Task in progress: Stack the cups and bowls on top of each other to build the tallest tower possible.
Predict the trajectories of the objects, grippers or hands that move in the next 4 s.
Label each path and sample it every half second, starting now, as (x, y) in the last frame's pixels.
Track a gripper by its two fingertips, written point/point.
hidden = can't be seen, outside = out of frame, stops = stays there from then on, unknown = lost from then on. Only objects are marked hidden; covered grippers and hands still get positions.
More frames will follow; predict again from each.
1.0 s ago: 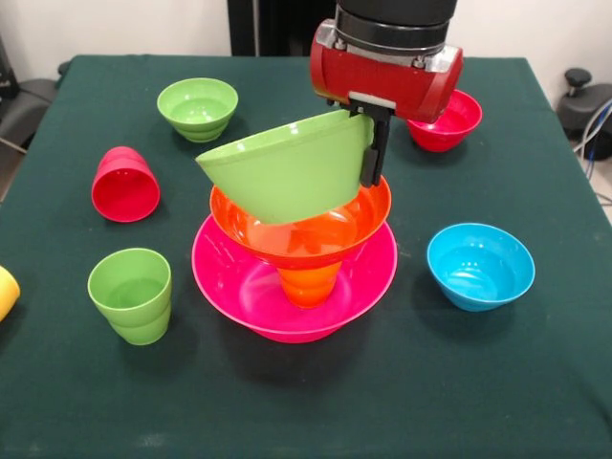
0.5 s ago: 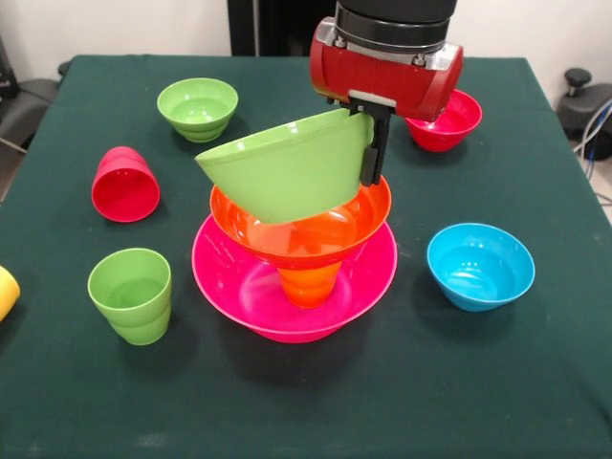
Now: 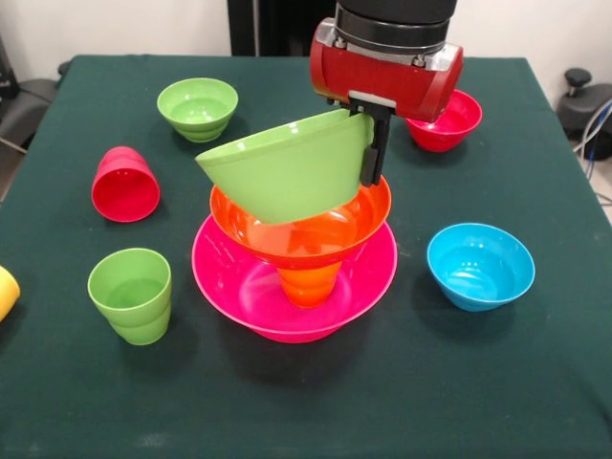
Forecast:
large green bowl: (289, 165) (294, 187) (304, 211) stops
large orange bowl: (300, 211) (300, 214) (301, 224) stops
robot gripper: (360, 181)/(369, 185) (339, 174)/(381, 185) (326, 168)/(389, 185) (315, 148)/(377, 167) (311, 122)/(374, 141) (310, 105)/(373, 124) (334, 97)/(396, 116) (371, 85)/(432, 106) (371, 75)/(430, 97)

